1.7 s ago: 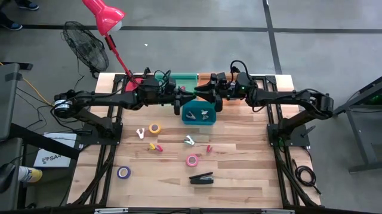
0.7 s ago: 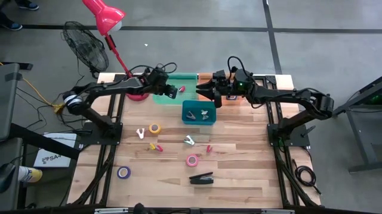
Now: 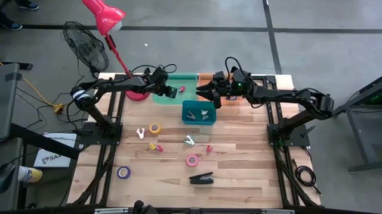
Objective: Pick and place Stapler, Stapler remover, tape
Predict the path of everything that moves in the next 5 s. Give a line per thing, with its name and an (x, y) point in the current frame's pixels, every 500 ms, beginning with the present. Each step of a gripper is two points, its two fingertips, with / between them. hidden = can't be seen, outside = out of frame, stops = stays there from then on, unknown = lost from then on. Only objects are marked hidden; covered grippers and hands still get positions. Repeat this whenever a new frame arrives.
robot's left gripper: (168, 91)/(172, 92) (169, 91)/(174, 93) (166, 87)/(170, 90) (161, 91)/(164, 95) (162, 94)/(165, 99) stops
robot's right gripper: (196, 92)/(196, 89) (196, 96)/(196, 92) (195, 106)/(194, 102) (197, 124)/(197, 120) (212, 147)/(210, 142) (213, 143)/(209, 138) (213, 149)/(207, 143) (214, 151)/(208, 145) (214, 151)/(208, 147) (213, 151)/(209, 148) (213, 151)/(211, 149)

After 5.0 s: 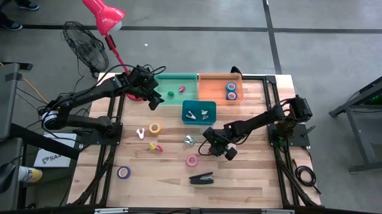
small pink stapler: (209, 150) (204, 160) (200, 166) (200, 166) (200, 166) (200, 166) (200, 166) hidden hidden hidden hidden
robot's left gripper: (161, 97)/(164, 101) (161, 97)/(164, 101) (161, 97)/(164, 101) (161, 97)/(163, 102) (160, 98)/(163, 102) (160, 100)/(163, 104) (161, 106)/(161, 112) (160, 109)/(160, 115) stops
robot's right gripper: (213, 151)/(211, 149) (212, 150)/(212, 149) (212, 149)/(212, 149) (212, 151)/(212, 149) (213, 157)/(215, 155) (213, 162)/(216, 158) (202, 160)/(208, 157) (198, 169)/(204, 167) (198, 170)/(204, 168) stops

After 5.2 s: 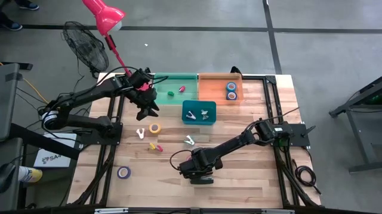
small pink stapler: hidden hidden hidden hidden (187, 121) (186, 118) (183, 115) (181, 114) (181, 113) stops
robot's left gripper: (159, 111)/(158, 116) (159, 112)/(158, 117) (164, 114)/(160, 119) (175, 109)/(171, 116) (182, 111)/(179, 119) (184, 113)/(181, 121) (185, 111)/(183, 119) (185, 113)/(183, 121) (184, 116)/(183, 119) (184, 117)/(183, 119) (184, 110)/(184, 113)
robot's right gripper: (201, 171)/(202, 170) (199, 170)/(200, 169) (197, 158)/(198, 157) (194, 131)/(194, 129) (191, 127)/(191, 126) (190, 123)/(190, 122) (187, 122)/(187, 121) (185, 122)/(185, 121) (185, 121)/(185, 120) (185, 121)/(185, 120) (185, 117)/(186, 115)

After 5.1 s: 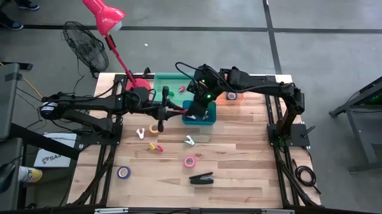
small pink stapler: (182, 111) (177, 93) (175, 87) hidden hidden (162, 87) (163, 88) (164, 88) (169, 87) (174, 87) (174, 87)
robot's left gripper: (184, 109)/(184, 111) (178, 91)/(178, 93) (176, 87)/(177, 88) (170, 88)/(172, 88) (164, 87)/(167, 87) (162, 88)/(169, 86) (162, 85)/(169, 84) (162, 88)/(169, 87) (172, 87)/(177, 88) (168, 87)/(173, 90) (144, 95)/(151, 99)
robot's right gripper: (186, 116)/(187, 113) (198, 99)/(200, 97) (207, 93)/(210, 91) (211, 92)/(214, 90) (211, 91)/(214, 88) (212, 91)/(214, 88) (212, 91)/(214, 88) (212, 91)/(215, 88) (212, 90)/(215, 87) (213, 92)/(216, 89) (212, 94)/(215, 91)

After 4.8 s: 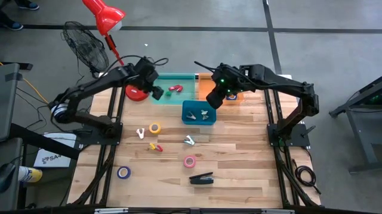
pale pink staple remover: (140, 133) (140, 133) (140, 133) hidden hidden hidden hidden hidden hidden (188, 111) (189, 111)
robot's left gripper: (156, 90)/(162, 95) (136, 98)/(144, 102) (132, 117)/(141, 119) (134, 131)/(143, 131) (136, 132)/(145, 132) (136, 133)/(145, 133) (140, 134)/(146, 134) (139, 133)/(142, 133) (159, 115)/(162, 117) (181, 111)/(183, 112) (189, 112)/(190, 115)
robot's right gripper: (212, 94)/(215, 91) (212, 94)/(215, 91) (216, 95)/(219, 91) (216, 96)/(218, 92) (213, 102)/(214, 98) (211, 101)/(212, 97) stops

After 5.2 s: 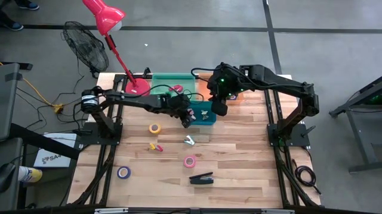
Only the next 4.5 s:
pale pink staple remover: (190, 112) (192, 113) (194, 115) (196, 116) (200, 117) stops
robot's left gripper: (188, 112)/(190, 115) (188, 111)/(190, 115) (191, 109)/(192, 114) (193, 108)/(194, 116) (190, 111)/(189, 120) (189, 130)/(184, 139) (191, 136)/(186, 144) (192, 136)/(186, 144) (191, 137)/(185, 144) (186, 140)/(185, 143)

